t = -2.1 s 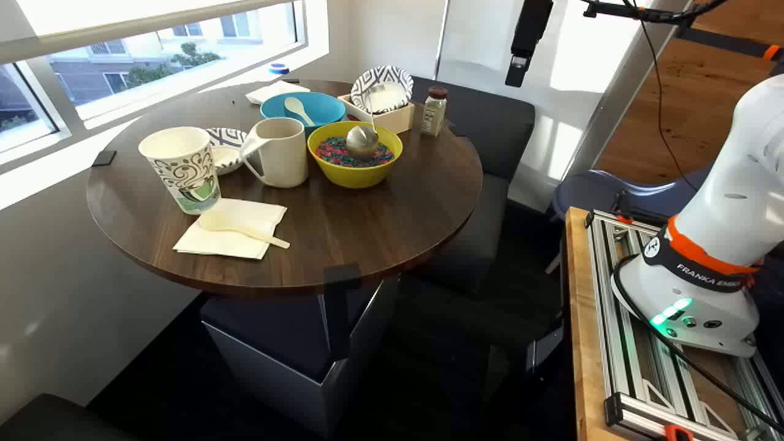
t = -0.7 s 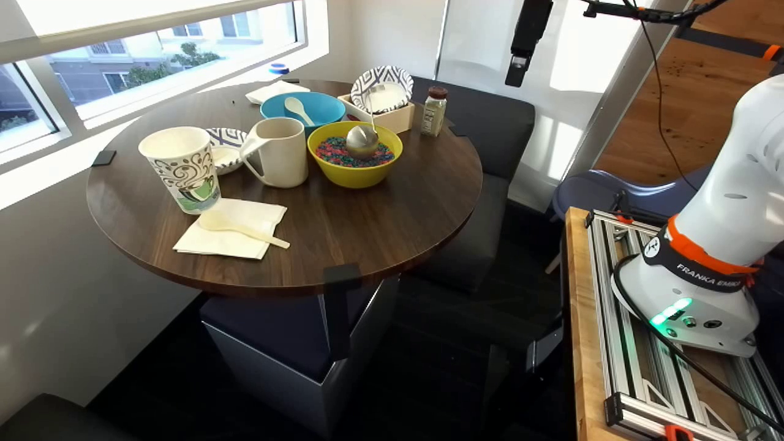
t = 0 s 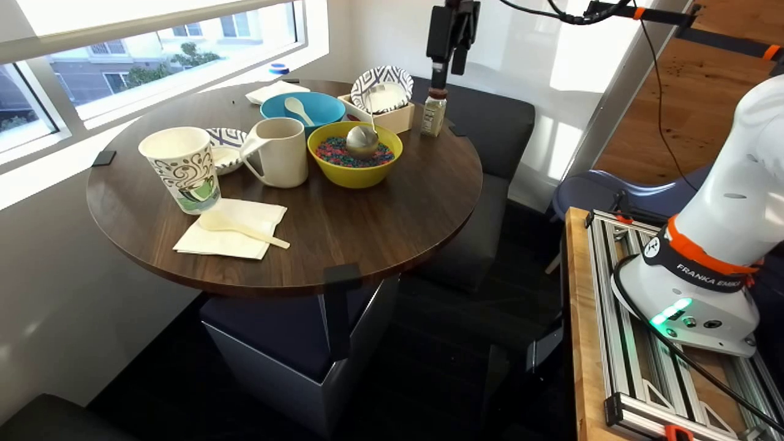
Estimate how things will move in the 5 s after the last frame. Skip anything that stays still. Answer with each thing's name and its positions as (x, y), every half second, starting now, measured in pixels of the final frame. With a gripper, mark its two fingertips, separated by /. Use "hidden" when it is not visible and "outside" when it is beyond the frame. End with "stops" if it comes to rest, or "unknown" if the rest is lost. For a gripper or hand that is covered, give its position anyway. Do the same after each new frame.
gripper: (458, 74)/(442, 88) (419, 86)/(398, 100) (412, 81)/(380, 97) (397, 94)/(359, 104) (398, 94)/(359, 104) (403, 104)/(365, 117) (393, 121)/(376, 127) (388, 126)/(374, 132) (382, 131)/(373, 135) (378, 133)/(375, 134) (373, 124)/(370, 125)

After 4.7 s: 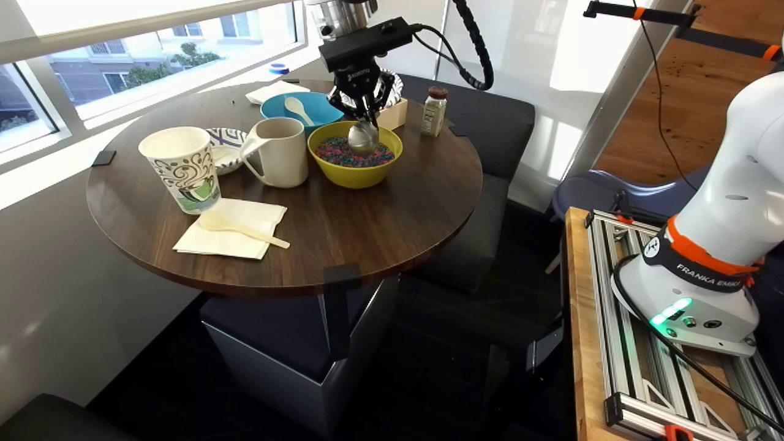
metal ladle: (365, 123) (364, 114) (363, 105) (376, 129) stops
gripper: (376, 129)/(372, 131) (372, 120)/(369, 121) (371, 109)/(368, 110) (373, 102)/(370, 103) (374, 103)/(371, 105) (363, 94)/(362, 95) (370, 83)/(369, 83) (406, 86)/(406, 86) (408, 88)/(408, 88) (406, 87)/(406, 87) (401, 86)/(401, 87)

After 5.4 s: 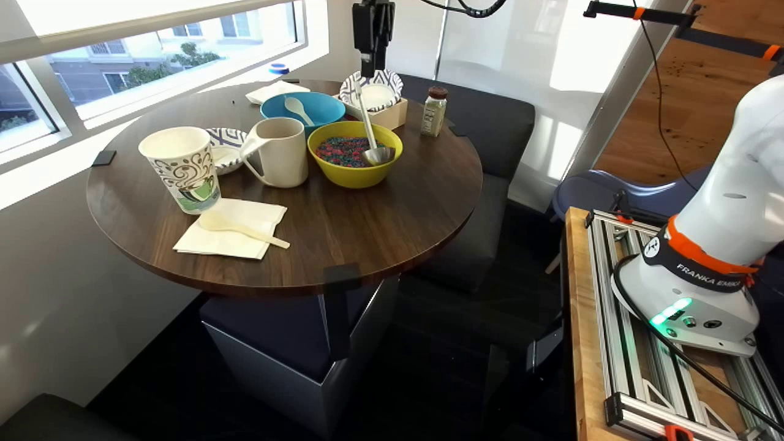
gripper: (379, 70)/(370, 78) (383, 73)/(357, 75) (402, 96)/(372, 86) (396, 100)/(367, 86) (384, 114)/(361, 99) (372, 119)/(361, 111) (372, 126)/(362, 120) (368, 126)/(361, 121) (365, 122)/(360, 118) stops

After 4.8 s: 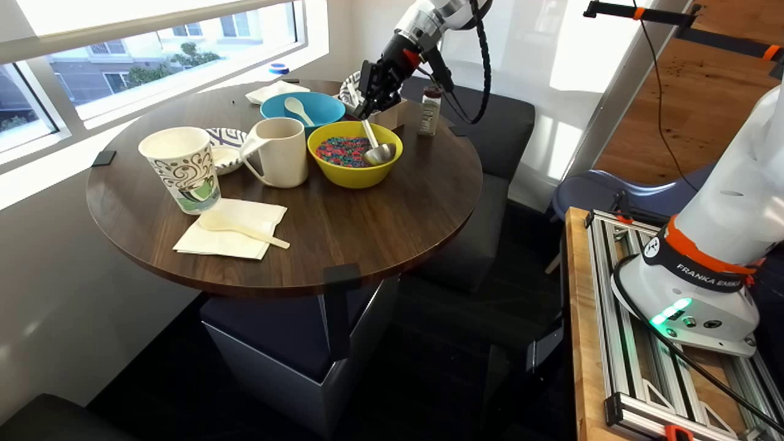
metal ladle: (370, 130) (370, 129) (369, 129) (368, 128) (364, 127) (360, 125) (356, 123) (355, 122) (357, 112) (360, 98) (362, 104)
gripper: (361, 122)/(358, 119) (359, 122)/(357, 120) (358, 121)/(357, 119) (356, 117)/(355, 116) (355, 116)/(354, 115) (352, 109)/(350, 108) (352, 106)/(351, 104) (352, 106)/(351, 105) (354, 96)/(353, 94) (357, 73)/(356, 71) (362, 82)/(361, 81)

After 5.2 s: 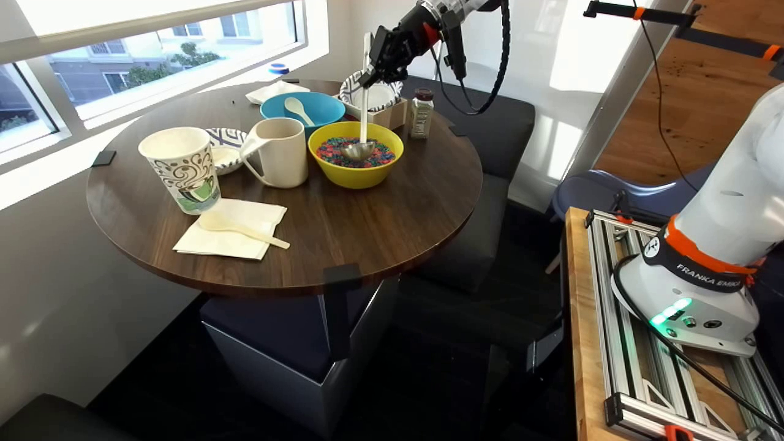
metal ladle: (363, 107) (359, 112) (360, 102) (372, 73) (365, 62) (354, 62) (348, 65) (338, 65) (338, 66) (348, 71) (348, 75)
gripper: (363, 89)/(362, 88) (363, 93)/(362, 92) (364, 83)/(363, 82) (373, 54)/(372, 53) (367, 30)/(366, 29) (343, 27)/(342, 27) (343, 27)/(342, 27) (315, 19)/(315, 20) (323, 18)/(322, 19) (335, 43)/(334, 45) (335, 51)/(334, 52)

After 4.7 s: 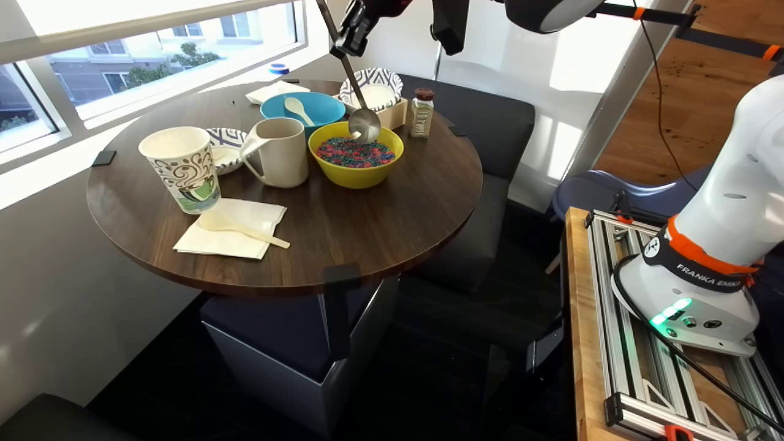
metal ladle: (348, 77) (348, 73) (350, 59) (342, 73) (332, 87) (329, 89) (324, 91) (321, 91) (321, 90) (326, 87) (333, 84)
gripper: (335, 51)/(334, 53) (334, 44)/(333, 46) (335, 36)/(335, 39) (331, 62)/(331, 64) (322, 81)/(322, 83) (318, 84)/(318, 86) (315, 84)/(315, 86) (309, 86)/(309, 88) (311, 80)/(310, 82) (313, 76)/(313, 78) (320, 71)/(320, 72)

